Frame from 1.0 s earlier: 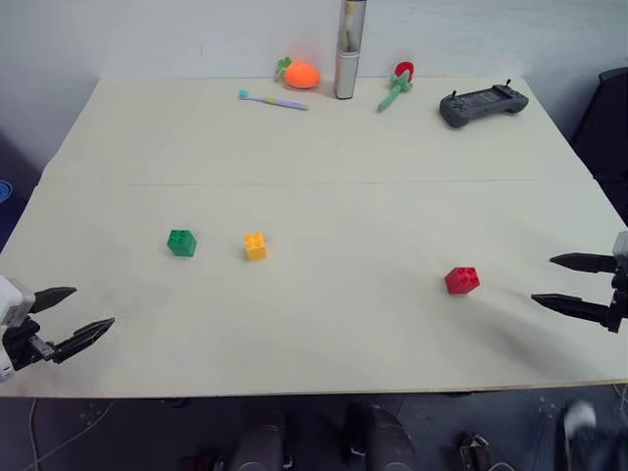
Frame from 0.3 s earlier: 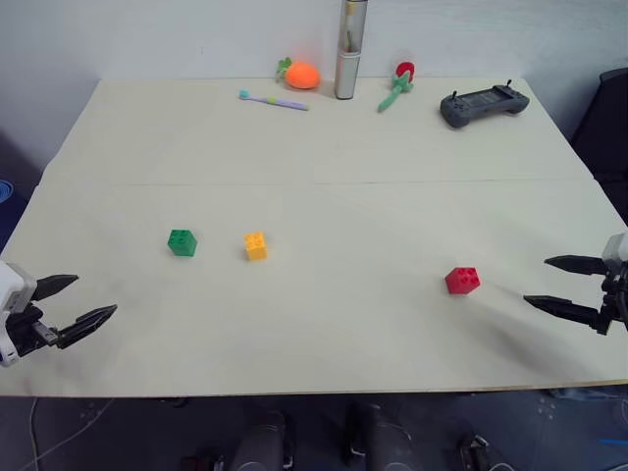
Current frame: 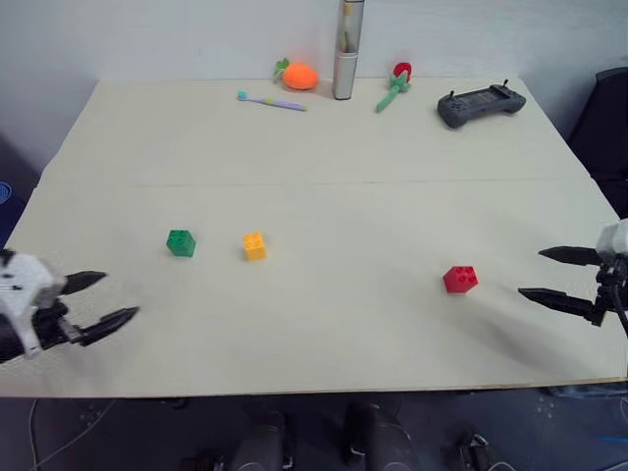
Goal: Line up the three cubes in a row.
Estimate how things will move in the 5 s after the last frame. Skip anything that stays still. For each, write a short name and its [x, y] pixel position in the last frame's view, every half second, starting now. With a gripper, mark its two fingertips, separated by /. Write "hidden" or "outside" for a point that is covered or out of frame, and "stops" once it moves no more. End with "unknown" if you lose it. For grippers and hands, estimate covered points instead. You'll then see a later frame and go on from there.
red cube: [461, 280] [461, 280] [461, 280] [418, 330] [406, 353] [405, 357] stops
green cube: [185, 241] [185, 241] hidden [185, 241] [185, 241] [185, 241] [185, 241] [185, 241] [190, 237] [182, 238] [263, 307]
left gripper: [107, 274]/[139, 308] [241, 271]/[240, 329] [265, 268]/[260, 328] [277, 281]/[268, 342] [276, 284]/[269, 344] [267, 283]/[264, 339] [167, 280]/[186, 322] [142, 239]/[185, 254] [177, 229]/[215, 232] [169, 233]/[202, 235] [285, 302]/[286, 327]
right gripper: [538, 252]/[518, 290] [474, 251]/[477, 295] [451, 270]/[453, 298] [406, 320]/[412, 345] [394, 331]/[402, 366] [393, 319]/[403, 368] [407, 283]/[414, 338] [402, 256]/[401, 309] [394, 227]/[386, 284] [394, 225]/[385, 281] [402, 267]/[403, 322]

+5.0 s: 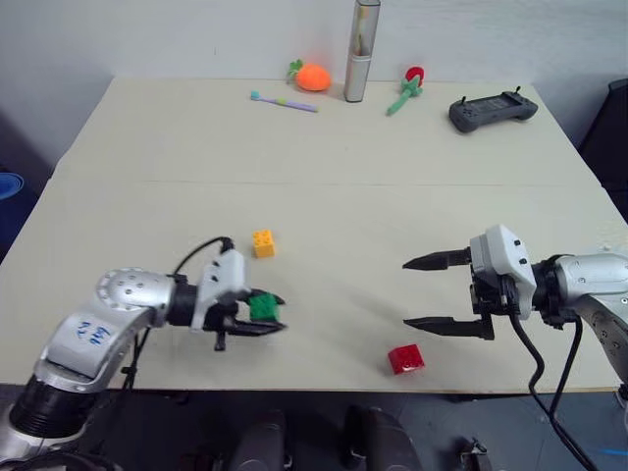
green cube: [263, 307] [308, 346] [310, 355] [309, 360] stops
yellow cube: [259, 244] [259, 244] [259, 244] [259, 244] [259, 244] [259, 244] [253, 259] [238, 296] [224, 333] [221, 342] [222, 343]
left gripper: [285, 302]/[286, 327] [328, 342]/[328, 368] [318, 346]/[318, 383] [304, 347]/[305, 397] [262, 329]/[268, 382] [231, 265]/[241, 308] [234, 245]/[242, 281] [231, 284]/[235, 316] [228, 322]/[227, 351] [230, 332]/[228, 359] [231, 334]/[229, 360]
right gripper: [402, 267]/[403, 322] [424, 295]/[427, 351] [423, 293]/[425, 349] [420, 286]/[421, 341] [418, 276]/[419, 331] [413, 273]/[414, 330] [417, 284]/[418, 342] [431, 304]/[432, 366] [446, 325]/[446, 391] [454, 329]/[455, 396] [457, 329]/[458, 395]

